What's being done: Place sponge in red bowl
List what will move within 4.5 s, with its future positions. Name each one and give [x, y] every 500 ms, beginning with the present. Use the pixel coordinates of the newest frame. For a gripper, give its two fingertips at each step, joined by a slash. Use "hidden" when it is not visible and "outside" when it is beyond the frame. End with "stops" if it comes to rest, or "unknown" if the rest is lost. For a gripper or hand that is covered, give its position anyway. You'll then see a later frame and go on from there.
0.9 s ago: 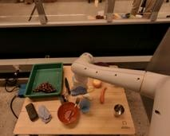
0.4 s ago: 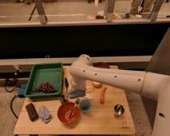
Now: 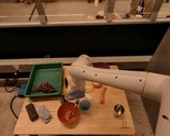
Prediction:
blue sponge: [76, 95] [75, 96] [75, 98] [74, 100] [74, 102] [75, 103] [75, 105] [75, 106] [74, 107] [73, 107]
red bowl: [69, 113] [69, 113] [68, 113] [68, 113] [68, 113] [68, 114] [68, 114] [68, 114] [67, 115] [66, 116]
metal fork: [74, 109] [73, 110] [73, 110] [73, 111] [73, 112] [73, 112] [73, 113] [72, 113] [72, 115] [71, 116]
robot's right gripper: [76, 93]/[74, 94] [75, 95]/[73, 95] [74, 97]/[72, 97] [73, 99]/[71, 99] [73, 100]/[71, 101] [73, 102]/[71, 103] [74, 103]/[69, 105] [77, 103]/[66, 107] [80, 103]/[64, 109] [81, 102]/[62, 109]

